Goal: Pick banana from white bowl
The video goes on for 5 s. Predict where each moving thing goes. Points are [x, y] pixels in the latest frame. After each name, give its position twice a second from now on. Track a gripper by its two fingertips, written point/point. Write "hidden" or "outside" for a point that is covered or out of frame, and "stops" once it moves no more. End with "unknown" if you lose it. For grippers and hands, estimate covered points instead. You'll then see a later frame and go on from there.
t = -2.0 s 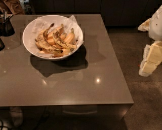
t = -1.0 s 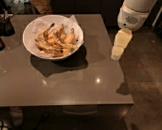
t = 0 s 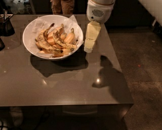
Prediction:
robot gripper: [88, 51]/[93, 31] [83, 50]/[89, 30] [78, 48]/[84, 29] [72, 46]/[78, 28] [68, 45]/[74, 28] [67, 45]/[73, 29] [65, 45]/[71, 29] [63, 44]/[69, 30] [62, 44]/[68, 31] [60, 44]/[66, 32] [59, 43]/[64, 32]

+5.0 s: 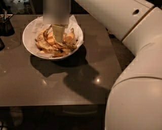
robot gripper: [59, 43]/[64, 32] [58, 43]/[64, 33] [57, 44]/[64, 34] [57, 44]/[64, 34] [57, 43]/[64, 34] [56, 43]/[63, 35] [55, 44]/[63, 36] [55, 45]/[62, 37] [56, 45]/[62, 39] [57, 45]/[62, 39] [58, 45]/[63, 40]

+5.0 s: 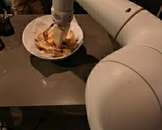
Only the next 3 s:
brown-spotted banana: [64, 41] [61, 37] [59, 35] [55, 34] [48, 34] [42, 36] [38, 43]
robot gripper: [58, 45]/[63, 40] [56, 42]/[60, 36] [54, 39]/[58, 34] [50, 38]/[55, 33] [44, 39]/[49, 33] [38, 41]/[43, 35] [34, 48]/[40, 42]

